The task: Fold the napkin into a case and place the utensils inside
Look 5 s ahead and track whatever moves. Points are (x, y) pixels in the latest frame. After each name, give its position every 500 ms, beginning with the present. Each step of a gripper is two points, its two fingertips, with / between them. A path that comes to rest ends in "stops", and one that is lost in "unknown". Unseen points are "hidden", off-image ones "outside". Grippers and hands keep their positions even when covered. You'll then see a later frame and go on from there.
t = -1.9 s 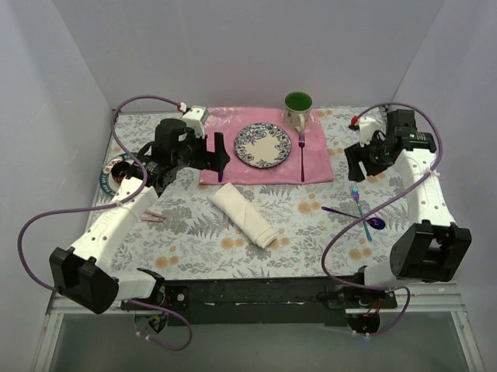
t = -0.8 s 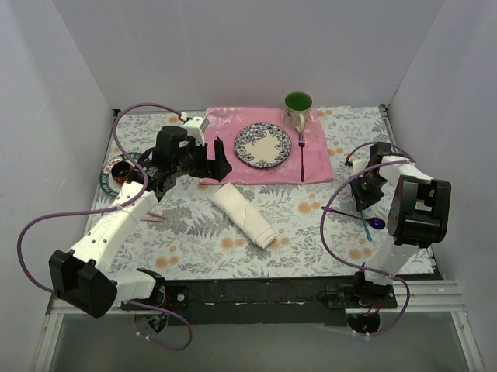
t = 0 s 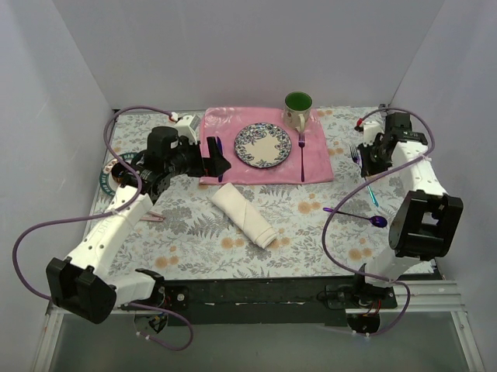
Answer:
iridescent fork: (363, 174) (320, 167) (278, 160) (261, 162) (258, 163) (257, 164) (255, 166) (249, 167) (245, 168) (245, 169) (250, 189)
robot's left gripper: (207, 163)/(231, 164) (203, 172)/(226, 168) (222, 153)/(234, 150) (242, 151)/(251, 149) (248, 152)/(254, 149) (253, 153)/(256, 152) (255, 153)/(256, 152) (245, 151)/(245, 151) (246, 155)/(246, 154) (240, 154)/(241, 151) (194, 136)/(202, 164)
robot's right gripper: (362, 175)/(362, 175) (318, 180)/(318, 180) (271, 158)/(271, 158) (258, 163)/(258, 163) (256, 166)/(256, 166) (254, 164)/(254, 164) (255, 167)/(255, 167) (253, 176)/(261, 168) (244, 179)/(248, 174) (241, 179)/(241, 179) (252, 202)/(252, 202)

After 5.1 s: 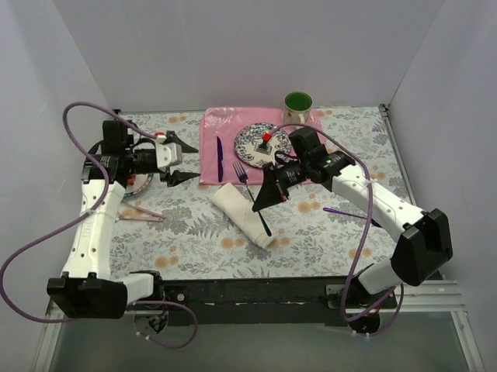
iridescent fork: (252, 196) (250, 202) (248, 207) (247, 212) (246, 213) (246, 216) (240, 216) (216, 205) (215, 196) (216, 197) (218, 199)
robot's left gripper: (199, 152)/(202, 173) (238, 188)/(235, 195) (247, 198)/(243, 205) (246, 200)/(242, 205) (246, 206)/(243, 210) (244, 209)/(242, 211) (238, 212)/(237, 214) (212, 200)/(211, 202) (211, 191)/(210, 192) (214, 194)/(213, 195) (219, 200)/(218, 201)
robot's right gripper: (252, 208)/(252, 208) (250, 219)/(250, 219) (248, 219)/(248, 219) (248, 223)/(248, 223) (247, 223)/(247, 223) (248, 224)/(248, 224) (247, 222)/(250, 217) (268, 178)/(275, 173) (275, 174)/(284, 170) stops

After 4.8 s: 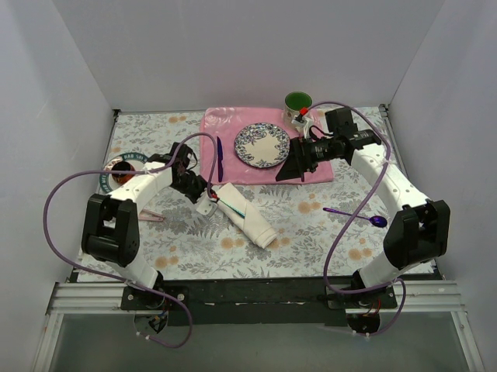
iridescent fork: (217, 198) (219, 200) (221, 201) (223, 203) (228, 207) (232, 210) (234, 211) (237, 215) (239, 217) stops
robot's left gripper: (216, 196)/(215, 197) (221, 202)/(220, 204) (225, 202)/(224, 204) (230, 204)/(228, 205) (232, 209)/(231, 210) (235, 210)/(234, 212) (237, 210)/(236, 212) (238, 212)/(237, 214) (238, 213)/(237, 215) (240, 211)/(235, 217) (241, 204)/(232, 215)
robot's right gripper: (276, 178)/(284, 173) (276, 177)/(284, 173) (276, 177)/(284, 173) (276, 177)/(284, 173) (276, 178)/(285, 174) (276, 178)/(285, 174) (276, 178)/(285, 174) (276, 178)/(285, 174) (277, 178)/(285, 174) (277, 177)/(286, 173) (285, 177)/(295, 171)

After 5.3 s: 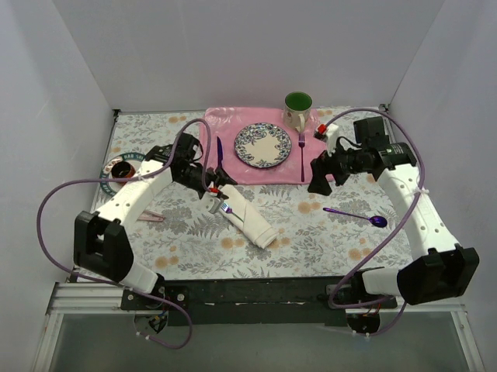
purple spoon: (361, 217) (361, 217) (361, 217) (361, 216) (354, 207) (352, 202) (352, 202) (351, 199) (326, 185) (292, 200) (289, 203)
robot's left gripper: (237, 185)/(229, 198) (230, 191)/(226, 207) (230, 192)/(226, 208) (230, 193)/(226, 209) (230, 192)/(226, 208) (233, 183)/(231, 207) (233, 182)/(232, 207) (228, 171)/(232, 194) (216, 151)/(223, 164) (249, 194)/(250, 201) (260, 222)/(263, 228)
robot's right gripper: (308, 189)/(321, 174) (354, 216)/(360, 207) (361, 221)/(363, 216) (364, 217)/(364, 217) (356, 210)/(356, 210) (352, 201)/(352, 201) (354, 206)/(357, 201) (356, 204)/(356, 204) (328, 180)/(328, 180) (292, 201)/(292, 201) (291, 201)/(291, 201)

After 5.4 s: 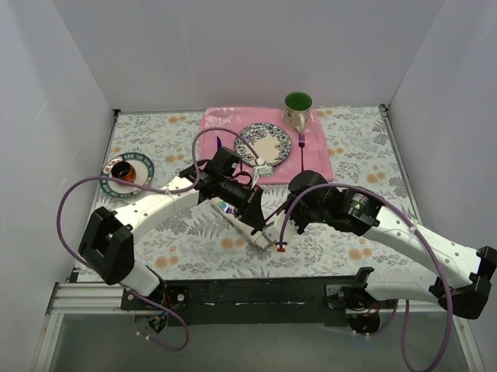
purple spoon: (286, 205) (248, 158) (210, 111) (193, 104) (193, 104) (194, 106) (196, 108) (198, 112) (202, 117) (206, 121) (238, 150)
robot's left gripper: (268, 231)/(268, 231) (260, 198)/(260, 199) (227, 147)/(227, 147) (216, 137)/(217, 137) (217, 138)/(217, 139) (218, 142)/(218, 142) (219, 145)/(219, 146) (220, 145)/(220, 146) (223, 146)/(223, 147) (225, 144)/(225, 151) (200, 146)/(216, 170)
robot's right gripper: (289, 197)/(289, 197) (285, 177)/(282, 149) (254, 149)/(272, 118) (215, 148)/(227, 129) (197, 129)/(203, 119) (195, 131)/(195, 130) (195, 132)/(195, 132) (205, 137)/(213, 121) (202, 135)/(206, 128) (203, 133)/(203, 133) (242, 171)/(242, 171)

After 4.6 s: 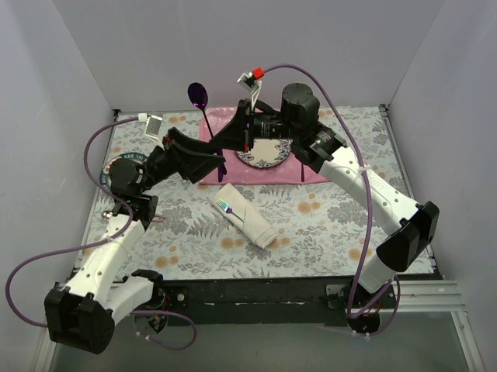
purple spoon: (207, 122) (240, 162) (244, 190) (241, 192) (238, 195) (238, 198) (232, 200) (218, 196) (212, 191) stops
robot's left gripper: (219, 145)/(224, 156) (203, 157)/(212, 179) (226, 180)/(225, 188) (235, 186)/(231, 195) (239, 190)/(235, 196) (237, 191)/(236, 193) (229, 198)/(228, 200) (211, 186)/(209, 188) (213, 188)/(211, 191) stops
robot's right gripper: (209, 141)/(209, 141) (245, 187)/(245, 187) (249, 206)/(249, 206) (246, 207)/(246, 207) (243, 208)/(243, 208) (244, 208)/(244, 208) (244, 197)/(251, 194) (270, 170)/(279, 167) (273, 169)/(282, 166) stops

